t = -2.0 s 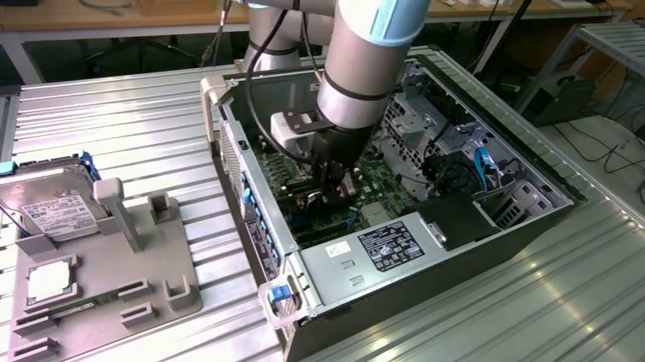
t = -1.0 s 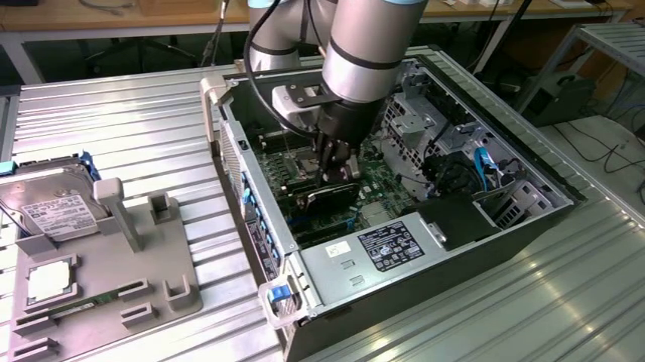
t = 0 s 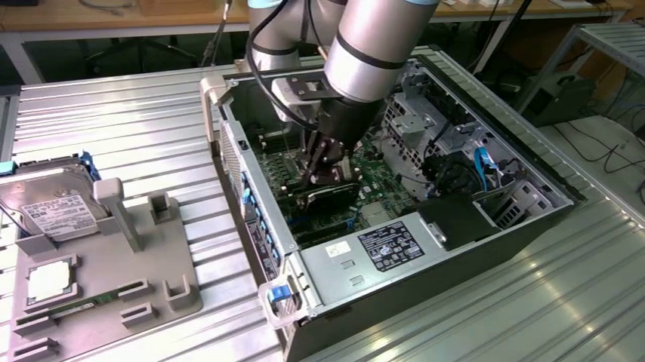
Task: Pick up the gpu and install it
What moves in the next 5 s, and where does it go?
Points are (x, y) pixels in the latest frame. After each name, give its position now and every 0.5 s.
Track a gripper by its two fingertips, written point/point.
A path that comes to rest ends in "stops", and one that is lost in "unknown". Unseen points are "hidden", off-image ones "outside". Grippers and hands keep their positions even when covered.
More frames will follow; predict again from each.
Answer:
gripper: (309, 185)/(309, 186) (305, 186)/(305, 186) (302, 186)/(302, 187) (297, 186)/(297, 187) (292, 186)/(292, 186) (287, 187)/(287, 187) (281, 187)/(281, 188) (275, 187)/(275, 188) stops

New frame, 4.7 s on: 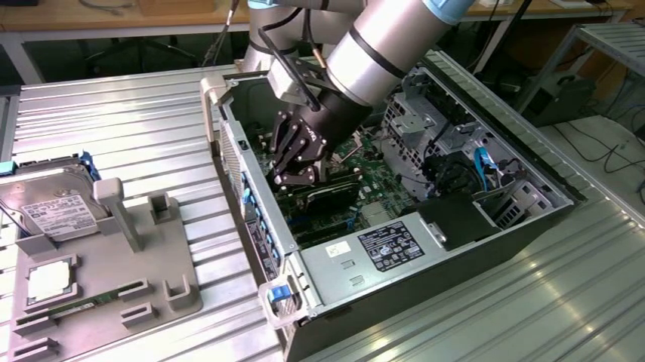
gripper: (268, 189)/(268, 189) (278, 185)/(278, 186) (281, 184)/(282, 184) (284, 184)/(284, 185) (283, 186)/(283, 187) (288, 185)/(289, 186) (295, 185)/(295, 185) (301, 185)/(301, 185) stops

